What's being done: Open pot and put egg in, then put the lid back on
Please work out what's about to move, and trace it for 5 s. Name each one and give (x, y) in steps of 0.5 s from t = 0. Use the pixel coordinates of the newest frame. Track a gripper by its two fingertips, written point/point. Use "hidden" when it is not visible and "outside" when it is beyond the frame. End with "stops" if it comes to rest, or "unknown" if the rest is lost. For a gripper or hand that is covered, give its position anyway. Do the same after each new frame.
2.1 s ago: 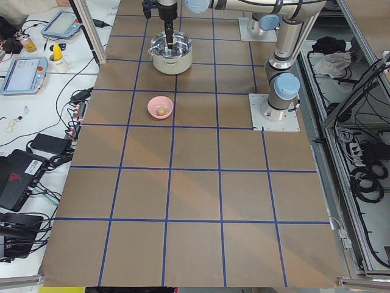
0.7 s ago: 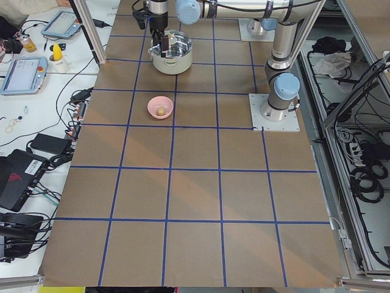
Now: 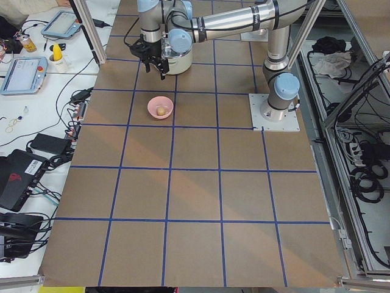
glass pot lid: (171, 44) (171, 44) (171, 44) (171, 35) (171, 18) (171, 1) hidden hidden hidden hidden hidden
robot's left gripper: (163, 77)/(149, 71) (164, 92)/(150, 86) (164, 101)/(150, 95) (165, 103)/(151, 98) (165, 106)/(154, 102) (167, 107)/(156, 103) (166, 109)/(155, 105) (166, 110)/(155, 106) (167, 111)/(156, 107) stops
robot's right gripper: (167, 36)/(168, 28) (169, 42)/(170, 34) (170, 43)/(171, 36) (170, 41)/(170, 37) (166, 24)/(167, 19) outside outside stops

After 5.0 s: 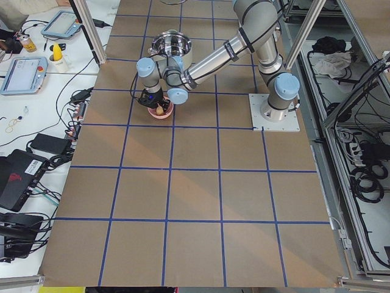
brown egg: (160, 110) (159, 101) (158, 91) (164, 65) (168, 50) hidden hidden (171, 53) stops
robot's left gripper: (165, 111)/(158, 108) (164, 107)/(157, 104) (163, 91)/(154, 89) (165, 63)/(157, 61) (169, 41)/(161, 40) (173, 39)/(165, 39) (175, 45)/(165, 46) (177, 48)/(162, 48) (174, 44)/(161, 38) (165, 58)/(155, 47) (168, 60)/(162, 51)
robot's right gripper: outside outside outside outside outside outside outside outside outside (172, 17)/(173, 13) (172, 35)/(174, 30)

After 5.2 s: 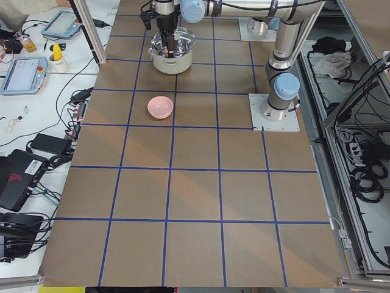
robot's left gripper: (171, 58)/(165, 48) (169, 56)/(168, 45) (172, 53)/(171, 41) (173, 53)/(172, 41) stops
robot's right gripper: (172, 38)/(174, 33) (170, 42)/(172, 38) (170, 43)/(171, 38) (170, 43)/(171, 38) (170, 42)/(171, 38) (170, 42)/(171, 38) (167, 40)/(169, 34) (165, 25)/(166, 17) outside outside outside

